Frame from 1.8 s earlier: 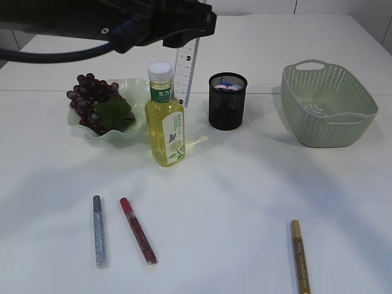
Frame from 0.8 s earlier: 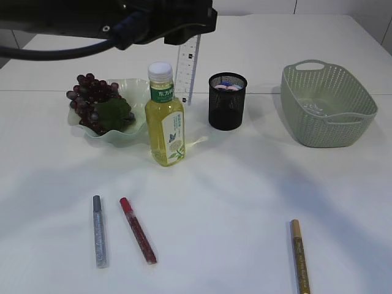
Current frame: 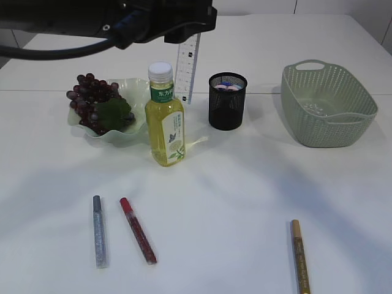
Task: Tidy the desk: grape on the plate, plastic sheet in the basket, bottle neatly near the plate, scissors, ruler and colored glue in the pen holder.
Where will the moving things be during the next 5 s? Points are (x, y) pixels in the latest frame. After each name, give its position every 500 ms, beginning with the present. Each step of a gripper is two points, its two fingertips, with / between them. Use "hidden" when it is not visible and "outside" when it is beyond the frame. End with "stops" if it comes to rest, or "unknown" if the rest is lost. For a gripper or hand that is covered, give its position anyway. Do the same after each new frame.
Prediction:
clear plastic ruler: (189, 51) (189, 50) (189, 50) (189, 49) (188, 49) (188, 49) (188, 49) (187, 48) (187, 46) (197, 41) (213, 42)
robot's left gripper: (192, 16)/(211, 16) (192, 15)/(211, 15) (193, 15)/(211, 15) (193, 15)/(212, 14) (193, 15)/(212, 14) (192, 14)/(213, 13) (186, 14)/(220, 13) (182, 20)/(225, 22) (172, 17)/(214, 25) (94, 23)/(130, 29) (8, 54)/(45, 52)

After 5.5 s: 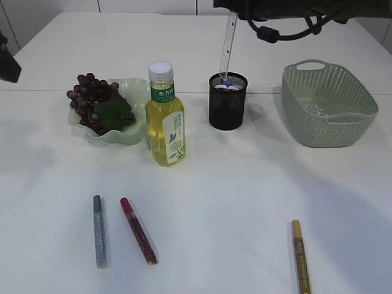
clear plastic ruler: (228, 43) (231, 43) (234, 43) (234, 42) (230, 43) (226, 70) (223, 87) (222, 90) stops
robot's left gripper: outside/(12, 72) outside/(11, 72) outside/(10, 72) outside/(11, 69) outside/(12, 67) outside/(12, 67) outside/(12, 67) outside/(10, 72) outside/(6, 87) outside/(14, 88) outside/(15, 88)
robot's right gripper: (236, 5)/(237, 5) (236, 8)/(236, 8) (238, 14)/(239, 14) (236, 11)/(236, 11) (229, 18)/(230, 18) (225, 41)/(228, 40) (216, 44)/(233, 39) (262, 18)/(285, 16) (289, 90)/(317, 87) (295, 199)/(326, 198) (281, 232)/(310, 232)

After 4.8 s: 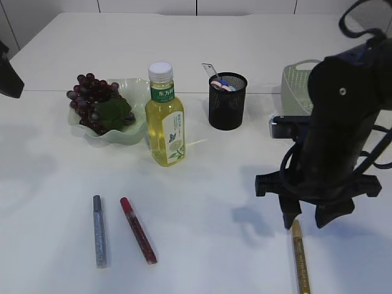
gold glitter glue pen: (300, 259) (299, 259) (298, 260) (294, 260) (293, 256) (284, 210) (268, 81) (247, 37) (238, 41) (232, 75) (225, 96)
robot's left gripper: outside/(15, 88) outside/(14, 88) outside/(15, 88) outside/(15, 88) outside/(15, 87) outside/(16, 83) outside/(18, 83) stops
robot's right gripper: (287, 223)/(316, 223) (280, 240)/(307, 239) (276, 243)/(302, 242) (281, 241)/(295, 241) (285, 240)/(291, 240) (278, 190)/(284, 190) (267, 53)/(272, 55) (245, 20)/(249, 21) (237, 18)/(241, 17) (232, 48)/(239, 47) (232, 23)/(248, 23)

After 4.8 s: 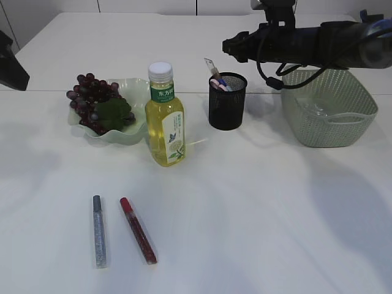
silver glitter glue pen: (99, 232) (99, 232) (99, 232) (99, 232) (99, 232) (99, 232) (99, 232) (99, 232) (96, 233) (89, 214) (82, 184)
robot's left gripper: outside/(21, 81) outside/(21, 81) outside/(18, 85) (39, 135)/(68, 135) (65, 169)/(93, 162) (84, 199)/(111, 192) (86, 201)/(112, 195) (85, 206)/(111, 200) (91, 208)/(104, 204) (90, 209)/(95, 208) (83, 172)/(88, 171)
robot's right gripper: (225, 46)/(240, 44) (240, 15)/(257, 17) (294, 48)/(316, 49) (291, 146)/(314, 141) (289, 167)/(311, 161) (288, 166)/(310, 160) stops

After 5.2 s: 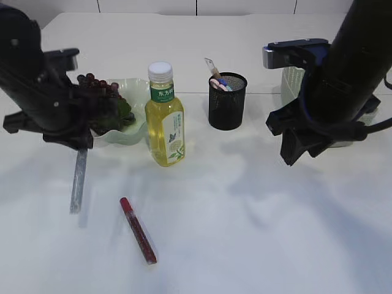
silver glitter glue pen: (80, 174) (96, 103) (121, 62) (154, 47) (186, 31) (193, 29) (196, 28) (200, 26) (199, 26) (198, 25) (205, 22)
robot's left gripper: (83, 147)/(87, 146) (72, 49)/(77, 47) outside outside outside outside outside outside outside outside outside
robot's right gripper: (285, 160)/(307, 154) (262, 145)/(281, 139) (234, 82)/(252, 77) (196, 18)/(216, 22) (184, 11)/(205, 18) (178, 8)/(199, 17) (178, 8)/(199, 16) (180, 7)/(194, 13) (185, 10)/(189, 12) stops

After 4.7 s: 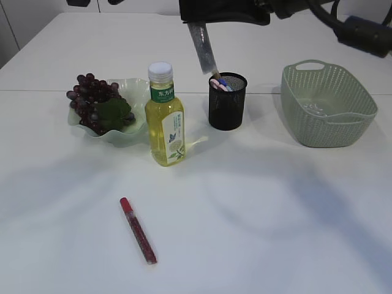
silver glitter glue pen: (197, 25) (211, 20) (223, 20) (226, 36) (229, 51) (232, 69) (232, 96) stops
robot's left gripper: outside outside (62, 22)/(99, 9) (47, 111)/(83, 110) (45, 114)/(80, 113) (45, 114)/(80, 114) (45, 114)/(79, 114) (46, 114)/(79, 114) (43, 122)/(76, 121) (42, 123)/(75, 123) (47, 137)/(81, 135)
robot's right gripper: (184, 8)/(188, 10) outside (224, 20)/(227, 20) (232, 24)/(235, 24) (230, 55)/(233, 54) (231, 68)/(234, 67) (227, 70)/(238, 69) (225, 38)/(238, 37) (252, 2)/(268, 3) (240, 69)/(255, 72) (298, 135)/(317, 134)

